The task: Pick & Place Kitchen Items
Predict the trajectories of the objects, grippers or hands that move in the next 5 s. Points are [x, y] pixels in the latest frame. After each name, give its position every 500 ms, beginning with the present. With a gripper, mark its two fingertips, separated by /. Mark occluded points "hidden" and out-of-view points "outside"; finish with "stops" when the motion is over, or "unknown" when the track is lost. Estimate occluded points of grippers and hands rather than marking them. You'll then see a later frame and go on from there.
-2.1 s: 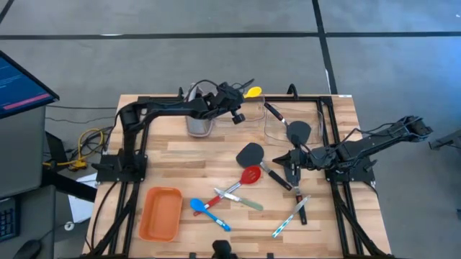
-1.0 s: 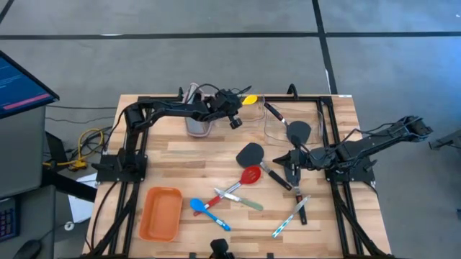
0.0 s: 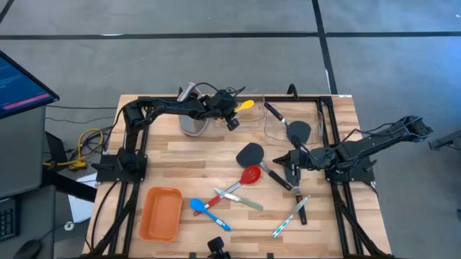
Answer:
yellow spoon: [236, 112] [240, 122] stops
robot's left gripper: [236, 112]/[236, 113] [239, 109]/[241, 111] [249, 104]/[249, 104] [243, 108]/[243, 108] [232, 149]/[232, 149] [219, 183]/[219, 183] [214, 200]/[214, 200] [216, 202]/[216, 202] [222, 199]/[222, 199] [224, 195]/[224, 195] [227, 195]/[227, 195]

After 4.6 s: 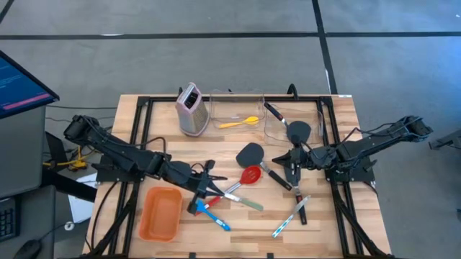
blue spoon: [209, 214] [209, 214] [209, 214] [209, 214] [209, 214] [209, 214] [209, 214] [209, 214] [208, 214] [206, 216] [206, 204]
robot's left gripper: [224, 195]/[224, 195] [226, 197]/[226, 197] [234, 206]/[234, 206] [219, 213]/[219, 213] [217, 214]/[216, 215] [215, 211]/[212, 217] [211, 209]/[208, 216] [213, 213]/[209, 220] [214, 217]/[212, 222] [212, 219]/[212, 219] [214, 205]/[214, 205]

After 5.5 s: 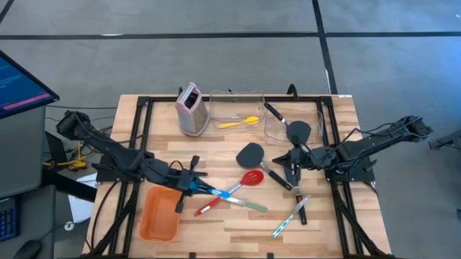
blue spoon: [205, 189] [208, 180] [221, 142] [250, 110] [253, 101] [241, 89] [237, 93] [236, 101] [235, 106] [233, 108] [232, 109]
robot's left gripper: [214, 192]/[214, 192] [217, 180]/[217, 180] [230, 139]/[230, 140] [256, 107]/[256, 107] [257, 96]/[257, 96] [247, 84]/[247, 85] [241, 87]/[241, 87] [242, 98]/[242, 98] [240, 102]/[240, 102] [239, 107]/[239, 107] [238, 106]/[238, 106]

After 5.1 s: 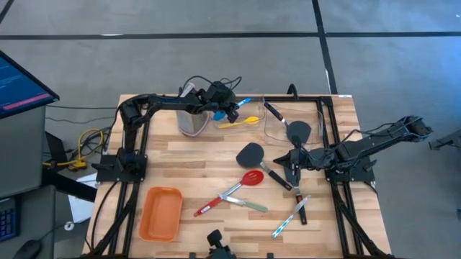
robot's left gripper: [238, 106]/[238, 106] [237, 106]/[238, 107] [237, 105]/[238, 107] [237, 105]/[238, 106] [240, 105]/[240, 106] [247, 106]/[247, 106] [238, 133]/[238, 133] [214, 167]/[214, 167] [210, 171]/[210, 171] [211, 170]/[211, 170] [214, 172]/[214, 172]
robot's right gripper: [273, 161]/[273, 161] [273, 161]/[273, 161] [273, 161]/[273, 161] [273, 161]/[273, 161] [273, 161]/[273, 161] [273, 161]/[273, 161] [273, 161]/[273, 161] [273, 161]/[273, 161] [272, 159]/[272, 159] [274, 161]/[274, 161] [279, 191]/[279, 191]

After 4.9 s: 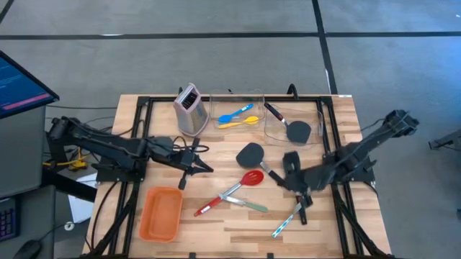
knife with blue patterned handle: [291, 217] [291, 217] [291, 217] [291, 217] [293, 216] [292, 212] [286, 201] [278, 189] [274, 180] [271, 175] [270, 174]
robot's left gripper: [213, 171]/[213, 171] [217, 174]/[217, 174] [218, 175]/[218, 175] [218, 175]/[218, 175] [218, 175]/[218, 175] [218, 174]/[218, 174] [220, 169]/[220, 169] [223, 159]/[223, 159] [233, 161]/[232, 169] [252, 164]/[249, 176] [257, 164]/[255, 175]
robot's right gripper: [277, 185]/[277, 185] [290, 210]/[290, 210] [292, 216]/[291, 213] [295, 222]/[292, 210] [293, 218]/[292, 212] [294, 209]/[294, 208] [285, 203]/[285, 202] [271, 179]/[272, 178] [262, 176]/[262, 175] [257, 170]/[257, 169] [257, 170]/[257, 169]

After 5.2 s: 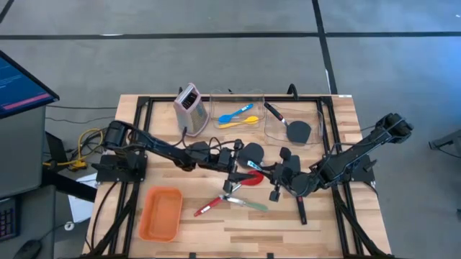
knife with blue patterned handle: [269, 174] [269, 176] [270, 176] [247, 165] [225, 154] [189, 150] [177, 189] [162, 205] stops
robot's left gripper: [260, 166]/[258, 176] [261, 169]/[260, 174] [260, 171]/[260, 172] [259, 173]/[259, 173] [230, 153]/[230, 153] [194, 148]/[194, 148] [187, 182]/[187, 183] [175, 194]/[175, 194] [171, 193]/[172, 194] [169, 192]/[172, 195] [170, 180]/[171, 182]
robot's right gripper: [257, 170]/[257, 169] [257, 170]/[257, 169] [257, 170]/[257, 170] [259, 177]/[261, 167] [281, 177]/[282, 170] [279, 170]/[279, 170] [278, 170]/[278, 169] [277, 171]/[277, 171] [276, 171]/[276, 171] [277, 172]/[277, 172] [277, 175]/[277, 175]

